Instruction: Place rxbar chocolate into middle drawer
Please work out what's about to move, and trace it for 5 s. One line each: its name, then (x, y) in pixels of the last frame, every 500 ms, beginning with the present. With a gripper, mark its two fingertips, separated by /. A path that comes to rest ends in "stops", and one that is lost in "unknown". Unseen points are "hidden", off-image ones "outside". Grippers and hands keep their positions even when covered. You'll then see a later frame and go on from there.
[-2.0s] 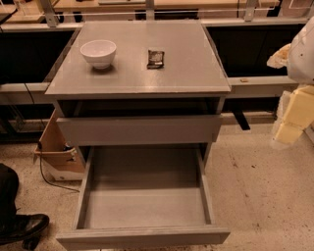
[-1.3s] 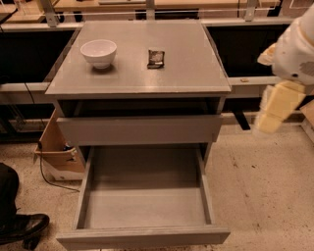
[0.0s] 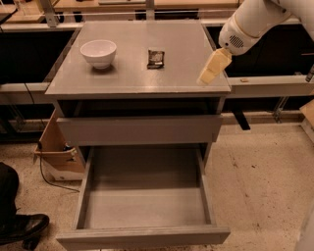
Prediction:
dark chocolate rxbar: (156, 59) (156, 59) (156, 59) (156, 59) (156, 59) (154, 60) (149, 63) (149, 63) (159, 68) (173, 76) (187, 83)
robot gripper with yellow fingers: (201, 83)/(221, 42) (182, 77)/(208, 41) (158, 67)/(185, 40) (144, 69)/(167, 43) (139, 71)/(161, 47) (140, 72)/(158, 52) (141, 69)/(150, 57) (146, 67)/(151, 61) (157, 70)/(159, 65) (170, 76)/(171, 71) (184, 81)/(183, 76)

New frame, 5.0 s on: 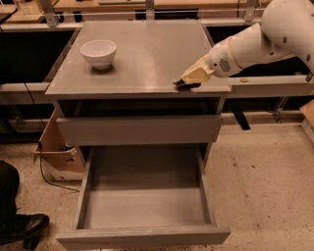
dark chocolate rxbar: (187, 83) (183, 85) (168, 98) (157, 118) (153, 140) (152, 146) (149, 159) (148, 172) (149, 181) (151, 190) (153, 192)
robot gripper with yellow fingers: (184, 81)/(183, 76) (179, 83)/(178, 78) (166, 97)/(164, 92) (156, 116)/(154, 111) (153, 140)/(151, 135) (151, 146)/(149, 142) (148, 159)/(146, 155) (147, 172)/(146, 168) (148, 182)/(147, 178) (148, 191)/(147, 187) (147, 198)/(148, 192)

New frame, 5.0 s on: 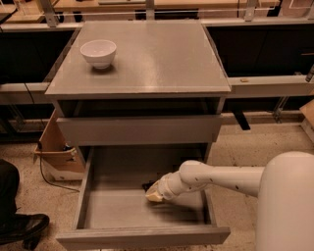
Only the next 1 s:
robot gripper with yellow fingers: (147, 198)/(148, 192) (146, 201)/(148, 191) (144, 204)/(149, 186)

